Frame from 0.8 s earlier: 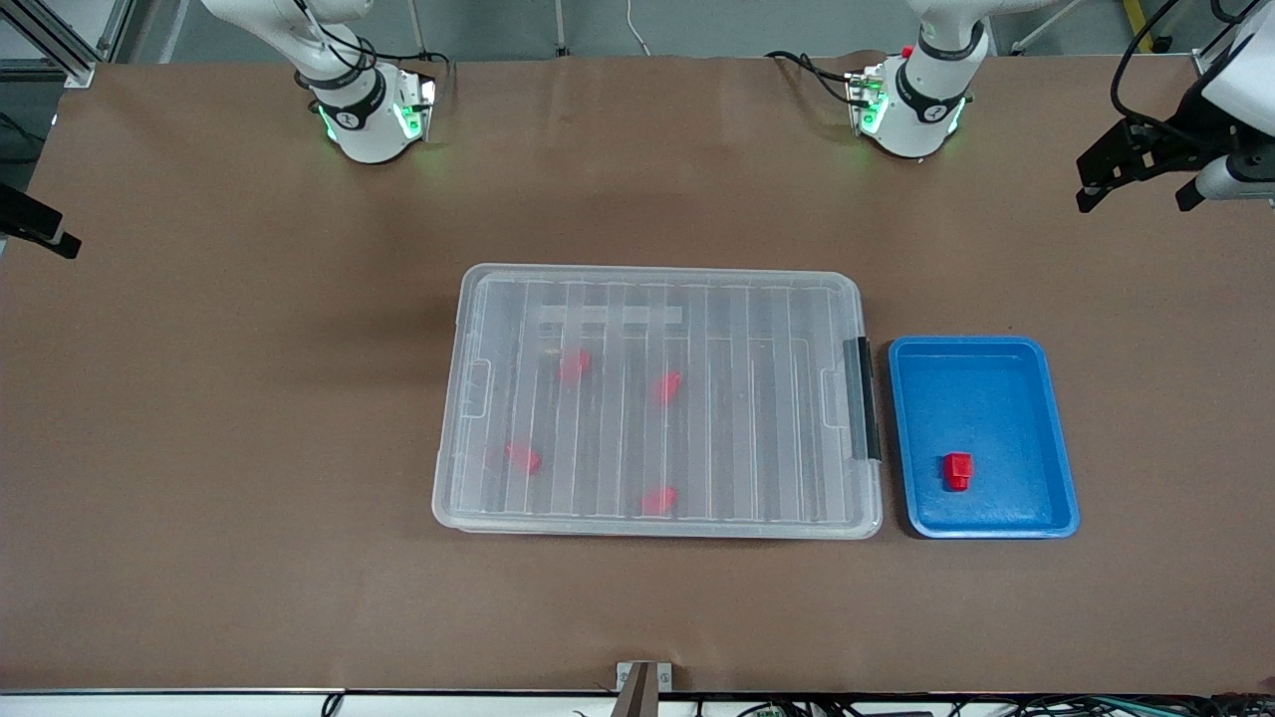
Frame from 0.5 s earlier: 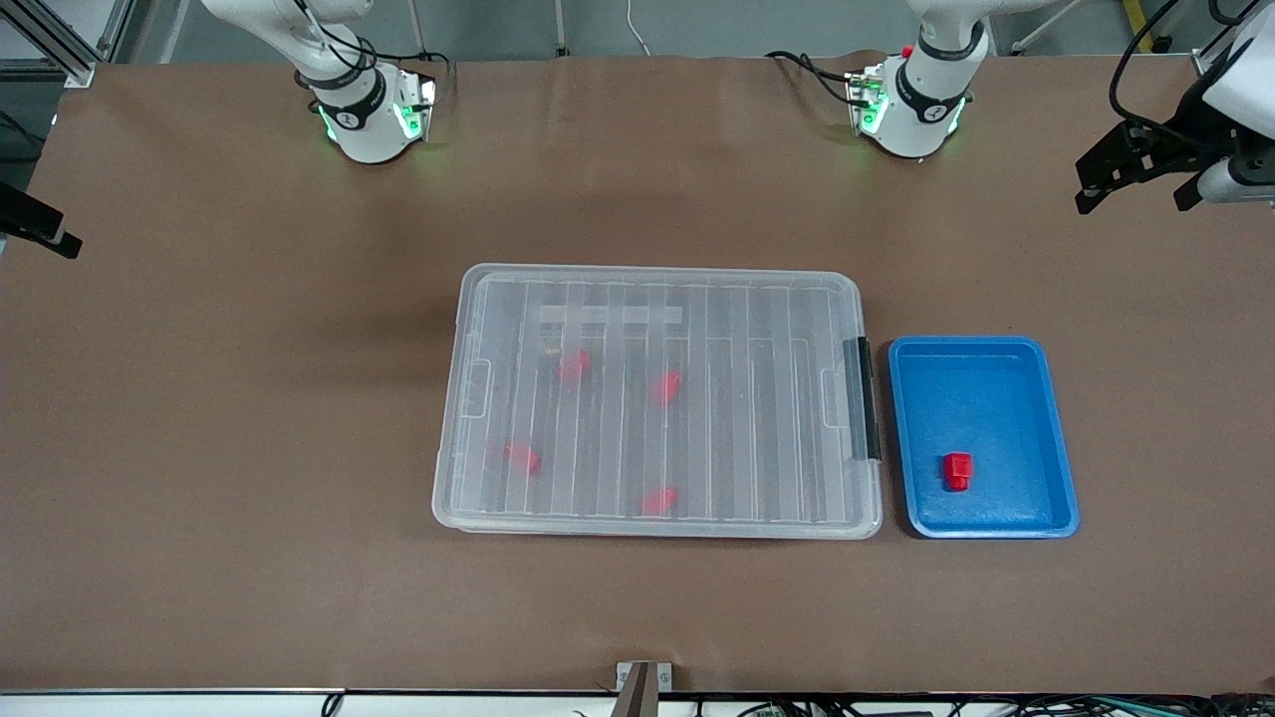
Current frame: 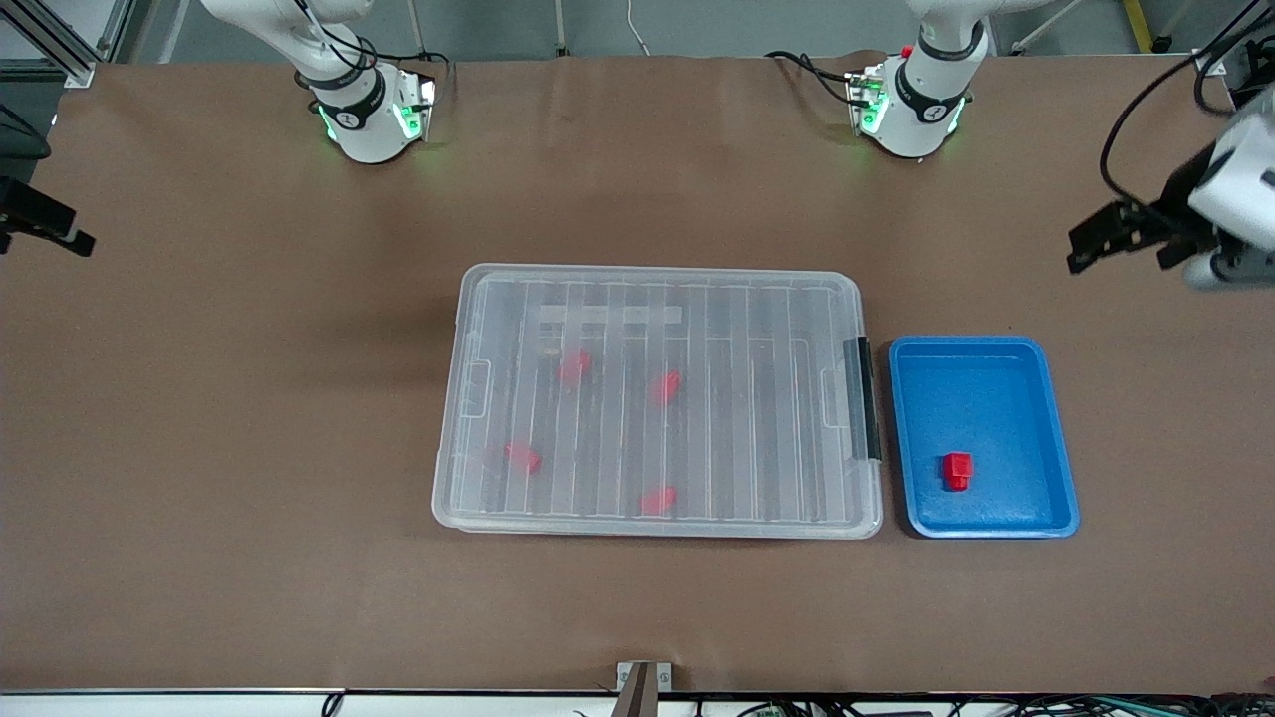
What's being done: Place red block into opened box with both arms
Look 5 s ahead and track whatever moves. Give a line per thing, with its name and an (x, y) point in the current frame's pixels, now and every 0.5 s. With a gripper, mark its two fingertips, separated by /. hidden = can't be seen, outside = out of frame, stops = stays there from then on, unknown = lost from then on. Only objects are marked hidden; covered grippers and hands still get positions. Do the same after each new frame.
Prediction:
red block: (958, 472) (958, 472) (958, 472) (958, 472) (958, 472) (958, 472) (962, 472) (915, 435) (830, 385) hidden hidden
clear plastic box lid: (655, 400) (655, 400) (655, 400) (654, 400) (636, 400) (575, 399) (533, 398) (522, 398) stops
robot's left gripper: (1073, 272)/(1155, 268) (1009, 399)/(1074, 393) (958, 453)/(1007, 452) (944, 464)/(980, 463) (942, 469)/(972, 468) (948, 477)/(977, 476) (943, 474)/(965, 473) (945, 439)/(968, 438) (806, 375)/(829, 372) (772, 381)/(793, 379) (764, 397)/(783, 395)
robot's right gripper: (19, 248)/(96, 249) (245, 324)/(314, 321) (399, 375)/(462, 380) (405, 402)/(465, 405) (387, 412)/(448, 407) (320, 414)/(383, 404) (264, 414)/(328, 401) (254, 410)/(321, 409) (95, 308)/(173, 323) (6, 242)/(90, 255) (0, 242)/(84, 254)

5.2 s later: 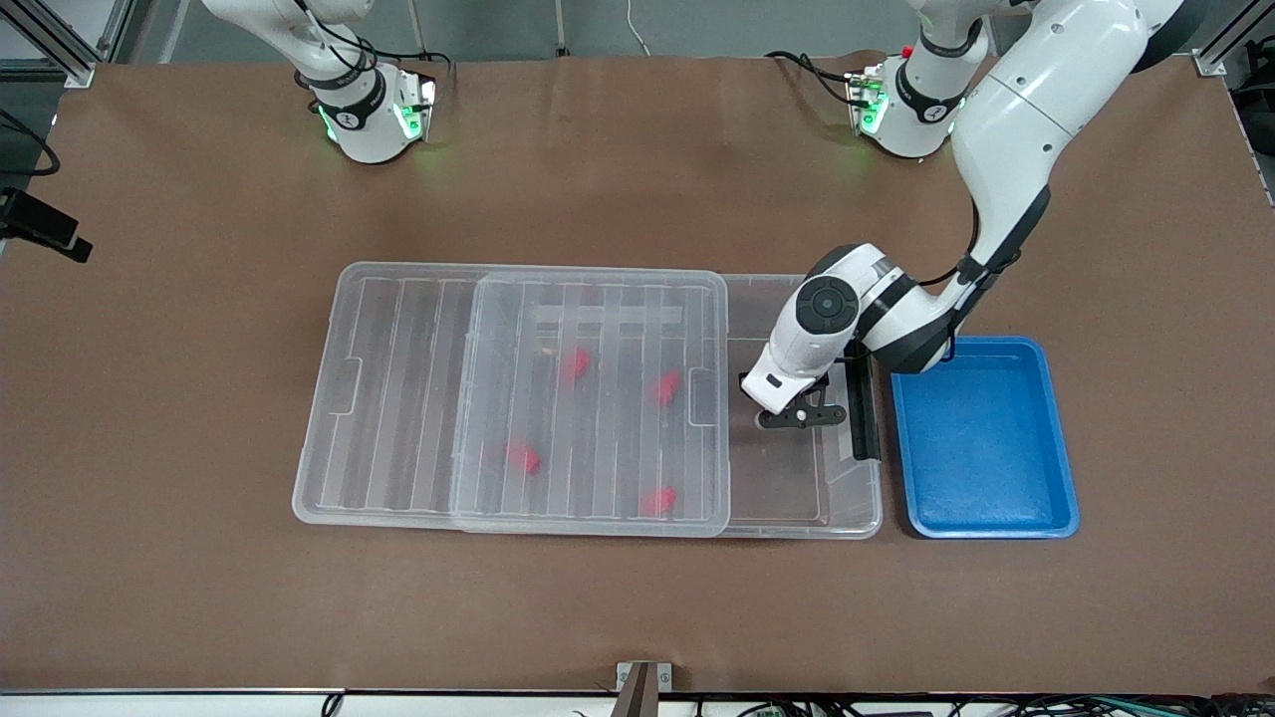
clear plastic box lid: (522, 398) (522, 398) (522, 398) (522, 398) (522, 398) (536, 399) (566, 400) (597, 400) (628, 400) stops
robot's left gripper: (762, 397)/(782, 396) (751, 403)/(798, 400) (759, 386)/(820, 379) (854, 378)/(926, 370) (962, 354)/(1048, 353) (1049, 303)/(1145, 309) (1089, 226)/(1184, 229) (1072, 210)/(1166, 214) stops
robot's right gripper: (2, 243)/(85, 254) (3, 243)/(87, 254) (19, 255)/(99, 262) (153, 349)/(174, 346) (260, 391)/(260, 390) (309, 394)/(309, 394) (348, 394)/(348, 394) (405, 398)/(405, 398) (427, 402)/(428, 402) (374, 404)/(398, 399) (125, 322)/(196, 327)

